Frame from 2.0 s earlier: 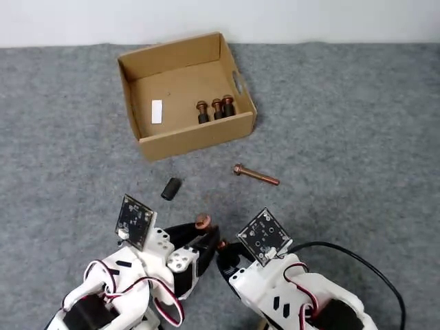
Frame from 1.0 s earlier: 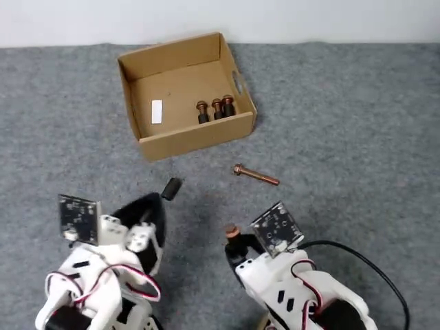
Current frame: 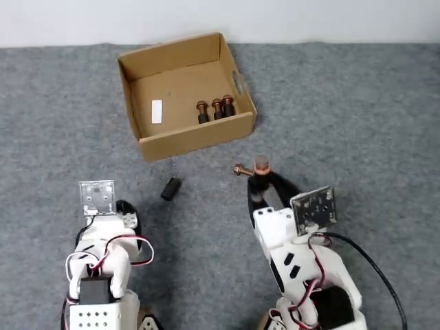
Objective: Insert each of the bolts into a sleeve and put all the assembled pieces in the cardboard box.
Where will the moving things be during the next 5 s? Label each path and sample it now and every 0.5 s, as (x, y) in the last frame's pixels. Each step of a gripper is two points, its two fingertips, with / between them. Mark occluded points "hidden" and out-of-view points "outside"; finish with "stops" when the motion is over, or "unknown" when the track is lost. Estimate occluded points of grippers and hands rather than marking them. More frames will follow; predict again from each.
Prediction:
copper bolt: (260, 178) (245, 171) (233, 128) (222, 123) (211, 118) (202, 115) hidden (203, 115) stops
black sleeve: (261, 177) (244, 170) (232, 126) hidden hidden hidden hidden (210, 130) (210, 130) (210, 130) hidden
copper bolt with black sleeve: (204, 122) (204, 122) (204, 122) (193, 126) (181, 130) (170, 136) stops
left gripper: (120, 201)/(124, 202) (111, 206)/(117, 207) stops
right gripper: (251, 180)/(269, 175) (234, 171)/(253, 163) (221, 130)/(240, 123) (214, 118)/(230, 109) (206, 107)/(221, 96) (203, 102)/(220, 91) (183, 153)/(204, 146) (159, 178)/(184, 175) (160, 187)/(185, 186) (166, 187)/(180, 192) (169, 173)/(184, 177)

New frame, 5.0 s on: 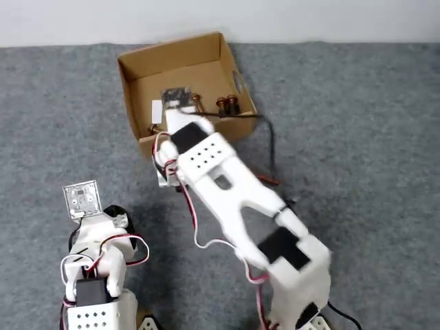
copper bolt: (256, 175) (256, 175) (256, 175) (256, 175) (256, 175) (256, 175) (256, 175) (254, 176) (248, 176) (243, 167) (248, 172)
left gripper: (111, 206)/(117, 206) (121, 205)/(127, 206) (127, 202)/(135, 203) (126, 190)/(134, 190) (149, 183)/(159, 185) (203, 179)/(217, 180) (229, 172)/(248, 168) (229, 173)/(249, 168) (228, 171)/(242, 166) (222, 165)/(240, 158) (226, 179)/(256, 169)
right gripper: (169, 173)/(184, 177) (231, 188)/(247, 186) (282, 202)/(299, 196) (284, 213)/(303, 213) (290, 218)/(309, 222) (297, 217)/(316, 222) stops

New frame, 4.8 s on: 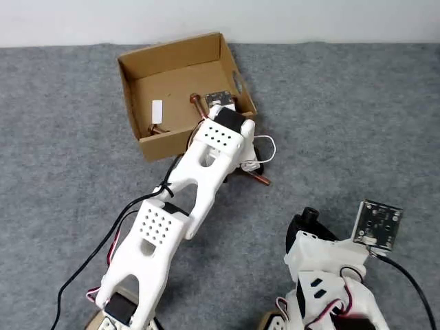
copper bolt: (248, 171) (248, 172) (244, 176) (238, 179) (208, 187) (177, 194) (151, 182) (146, 181) (156, 189) (166, 196) (175, 204)
black sleeve: (308, 219) (308, 219) (308, 219) (308, 219) (301, 220) (294, 221) (263, 205) (207, 219) (196, 222) (194, 222) (192, 222)
left gripper: (224, 180)/(258, 169) (228, 178)/(253, 169) (230, 173)/(248, 169) (232, 168)/(244, 168) (202, 176)/(216, 177) (172, 184)/(187, 186) (136, 170)/(154, 171) (127, 171)/(145, 169) (137, 178)/(155, 176) (149, 184)/(167, 182) (158, 192)/(176, 192)
right gripper: (297, 217)/(316, 222) (297, 217)/(316, 222) (297, 217)/(316, 222) (297, 217)/(316, 222) (290, 218)/(309, 222) (283, 220)/(302, 223) (253, 207)/(272, 204) (198, 223)/(214, 211) (188, 228)/(203, 214) (184, 228)/(199, 213) (183, 228)/(197, 212)

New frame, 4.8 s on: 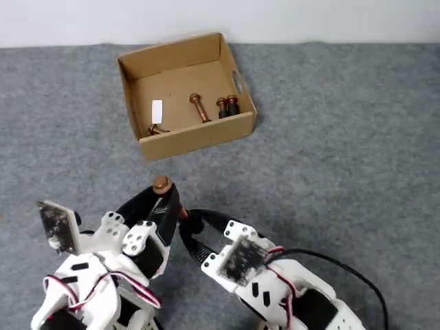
copper bolt: (173, 200) (180, 211) (189, 221) (191, 221) (199, 216) (260, 175) (273, 126) (252, 65) (190, 91) hidden (176, 129)
black sleeve: (192, 221) (192, 222) (192, 223) (192, 221) (198, 215) (258, 175) (274, 125) (251, 60) (187, 85) hidden (172, 128)
left gripper: (155, 188)/(173, 186) (163, 200)/(181, 201) (171, 211)/(193, 216) (162, 208)/(193, 217) (144, 198)/(174, 201) (106, 188)/(112, 189) (117, 192)/(122, 193) (118, 201)/(123, 201) (118, 205)/(124, 206) stops
right gripper: (182, 228)/(197, 212) (183, 229)/(198, 212) (184, 229)/(198, 212) (184, 227)/(198, 210) (188, 219)/(202, 205) (248, 173)/(265, 170) (264, 128)/(283, 128) (242, 62)/(261, 62) (178, 96)/(192, 88) (168, 127)/(182, 116) (172, 102)/(188, 93)

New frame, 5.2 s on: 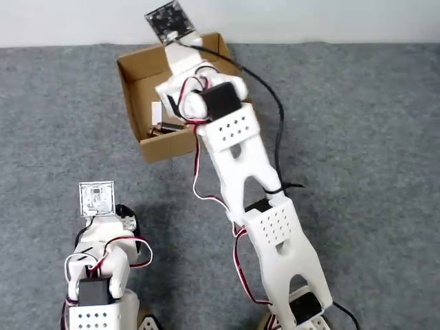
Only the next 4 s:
left gripper: (118, 205)/(124, 206) (118, 205)/(124, 206) (123, 222)/(129, 223) stops
right gripper: (174, 92)/(191, 84) (209, 85)/(228, 80) (267, 91)/(285, 89) (302, 152)/(317, 152) (303, 208)/(313, 208) (295, 220)/(304, 220) (291, 232)/(298, 231) (298, 243)/(305, 243) (298, 244)/(305, 243)

